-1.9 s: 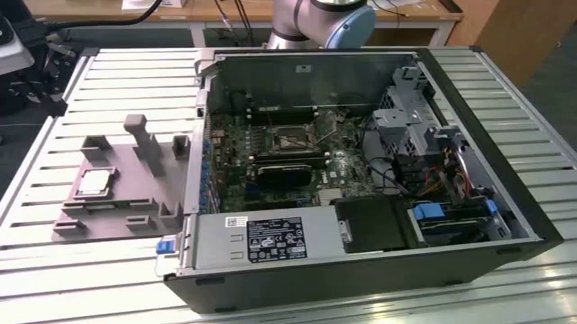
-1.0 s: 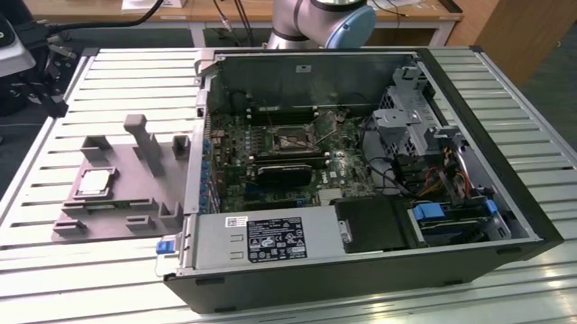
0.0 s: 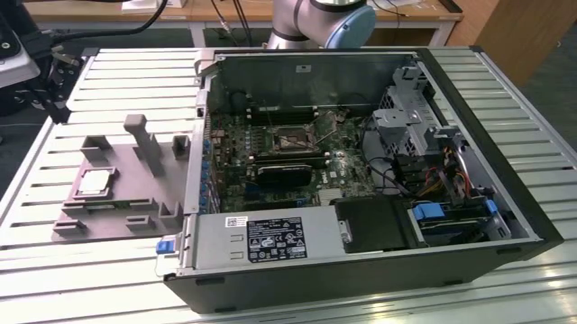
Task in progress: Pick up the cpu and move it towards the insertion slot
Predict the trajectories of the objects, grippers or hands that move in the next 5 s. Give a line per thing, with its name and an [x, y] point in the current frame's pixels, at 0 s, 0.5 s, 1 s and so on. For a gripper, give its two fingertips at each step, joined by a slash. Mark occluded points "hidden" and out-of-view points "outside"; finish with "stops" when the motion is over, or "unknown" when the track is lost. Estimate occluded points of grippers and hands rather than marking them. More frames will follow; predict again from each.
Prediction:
gripper: [69, 122]/[69, 122] [71, 126]/[70, 126] [73, 130]/[72, 130] [75, 134]/[75, 134] [77, 138]/[77, 138] [79, 142]/[79, 142] [78, 146]/[78, 146] [77, 149]/[77, 149] [77, 152]/[77, 152] [78, 155]/[78, 155] [80, 157]/[80, 157]

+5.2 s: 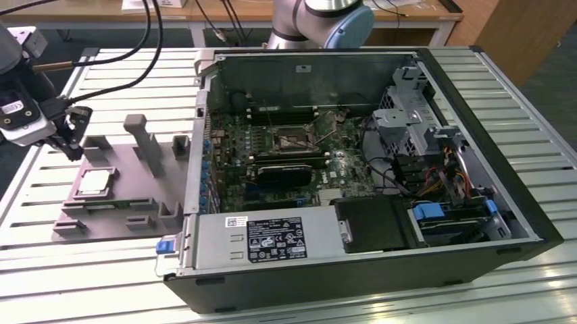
gripper: [82, 158]/[81, 158] [84, 161]/[84, 161] [87, 165]/[87, 165] [89, 168]/[89, 168] [92, 173]/[92, 173] [95, 177]/[95, 177] [97, 180]/[97, 180] [98, 182]/[98, 182] [98, 182]/[98, 182] [101, 182]/[96, 182] [108, 181]/[88, 183]

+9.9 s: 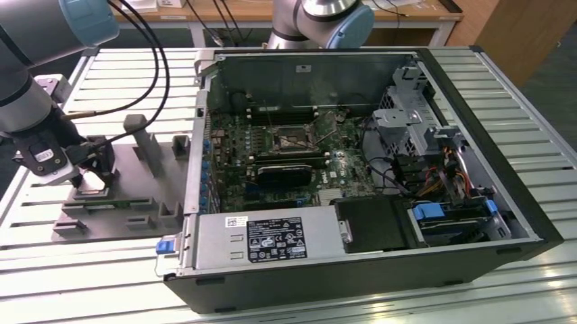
silver square CPU: [94, 182] [92, 179] [88, 174] [84, 169] [78, 163] [73, 158] [67, 152] [62, 145] [56, 139] [47, 129] [38, 120]
gripper: [110, 182]/[86, 184] [109, 181]/[84, 182] [106, 177]/[81, 179] [103, 172]/[77, 174] [99, 167]/[72, 169] [94, 161]/[67, 163] [89, 155]/[61, 157] [85, 148]/[56, 150] [79, 141]/[49, 143] [73, 134]/[42, 135] [66, 123]/[33, 125]

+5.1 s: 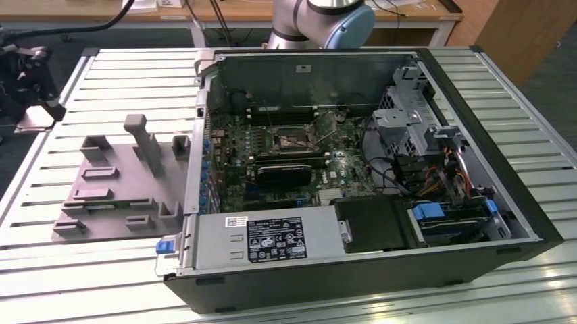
silver square CPU: [36, 118] [29, 110] [22, 102] [17, 97] [16, 95] [20, 95] [28, 95] [41, 95] [55, 94] [71, 94] [88, 93]
gripper: [64, 122]/[32, 124] [58, 114]/[25, 116] [53, 107]/[18, 109] [48, 101]/[12, 102] [47, 100]/[12, 102] [50, 100]/[14, 102] [59, 99]/[24, 101] [71, 99]/[36, 101] [85, 99]/[50, 101] [99, 98]/[65, 100] [114, 98]/[80, 100]

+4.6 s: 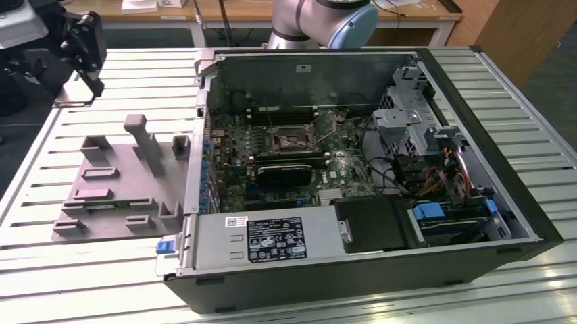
silver square CPU: [75, 94] [91, 93] [107, 92] [123, 92] [141, 92] [158, 91] [174, 90] [191, 89] [208, 89] [225, 88] [243, 88]
gripper: [102, 98]/[68, 100] [117, 98]/[83, 100] [133, 97]/[99, 99] [149, 97]/[115, 99] [165, 97]/[132, 98] [181, 96]/[148, 98] [197, 96]/[165, 97] [214, 95]/[181, 97] [230, 95]/[198, 97] [247, 94]/[215, 96] [263, 94]/[231, 96]

